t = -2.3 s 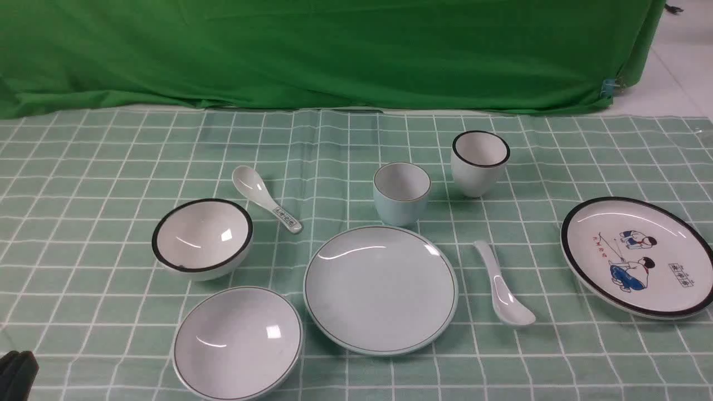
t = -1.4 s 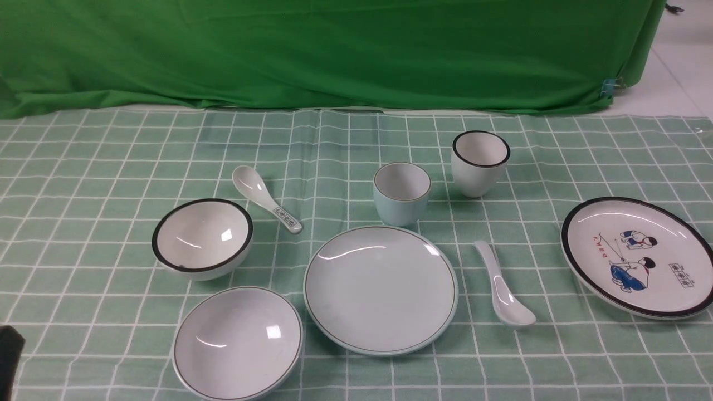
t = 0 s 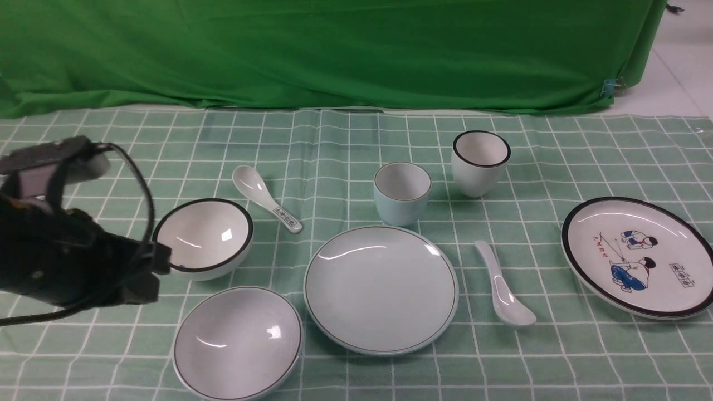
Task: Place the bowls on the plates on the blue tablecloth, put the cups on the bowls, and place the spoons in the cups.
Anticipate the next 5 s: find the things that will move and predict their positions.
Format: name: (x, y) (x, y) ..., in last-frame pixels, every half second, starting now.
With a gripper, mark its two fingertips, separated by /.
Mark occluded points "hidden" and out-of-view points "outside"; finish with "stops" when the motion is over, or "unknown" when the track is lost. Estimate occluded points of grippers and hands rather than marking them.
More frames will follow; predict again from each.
pale blue shallow bowl: (237, 343) (237, 343) (237, 343) (273, 243) (351, 267) (380, 277) stops
pale blue cup: (402, 194) (402, 194) (402, 194) (402, 194) (402, 194) (402, 194) (402, 194) (402, 194) (430, 154) (438, 149) (408, 213)
robot's left gripper: (145, 289)/(145, 289) (171, 300)/(183, 300) (172, 331)/(204, 331) (210, 252)/(212, 252) (336, 263)/(338, 263) (330, 270)/(339, 271) (282, 242)/(296, 245) (216, 294)/(216, 294) (199, 284)/(200, 284) (188, 307)/(189, 307) (148, 371)/(149, 371)
robot's right gripper: outside (693, 358)/(699, 357) (688, 344)/(697, 342) (686, 341)/(699, 339) (685, 340)/(700, 337) (596, 233)/(620, 230) (434, 167)/(472, 164) (407, 182)/(442, 181) (432, 148)/(439, 148) (464, 158)/(472, 156) (407, 228)/(416, 224)

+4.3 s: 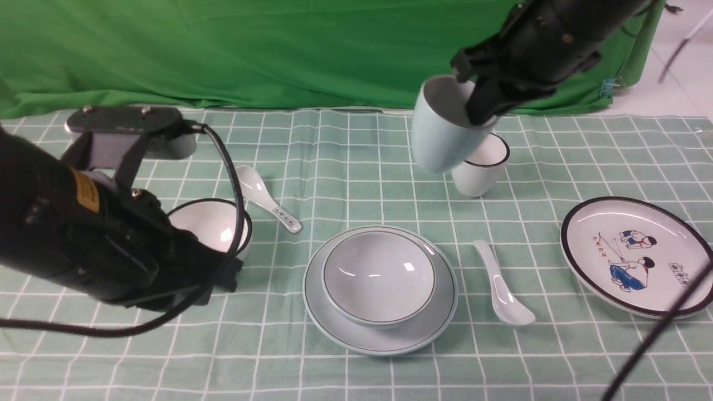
pale blue cup: (450, 124) (420, 187) (390, 251) (384, 262) stops
plain pale ceramic spoon: (504, 290) (504, 290) (504, 290) (504, 290) (504, 290) (501, 274) (488, 197) (386, 158) (371, 214) (370, 236) (370, 237)
robot's left gripper: (198, 287)/(199, 287) (164, 355)/(165, 355) (143, 371)/(144, 371) (141, 370)/(142, 370) (144, 354)/(145, 354) (143, 354)/(144, 355) (132, 348)/(133, 348) (131, 348)/(132, 348) (120, 341)/(121, 341) stops
robot's right gripper: (470, 112)/(478, 111) (414, 201)/(422, 197) (398, 247)/(409, 243) (439, 208)/(478, 187) (493, 245)/(529, 234) (475, 269)/(499, 263) (481, 203)/(494, 200) (342, 124)/(356, 118) (346, 183)/(359, 176) (345, 184)/(367, 171) (468, 172)/(472, 170)

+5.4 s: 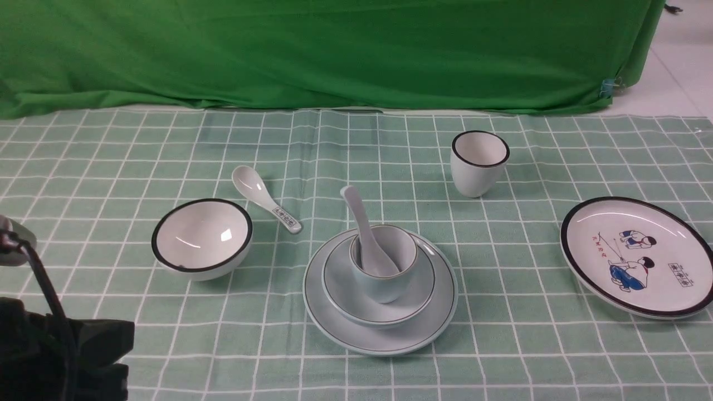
robot's left gripper: (121, 335)/(122, 336) (121, 350)/(122, 350) (53, 319)/(54, 319) (49, 300)/(51, 300) outside (27, 363)/(29, 363) stops

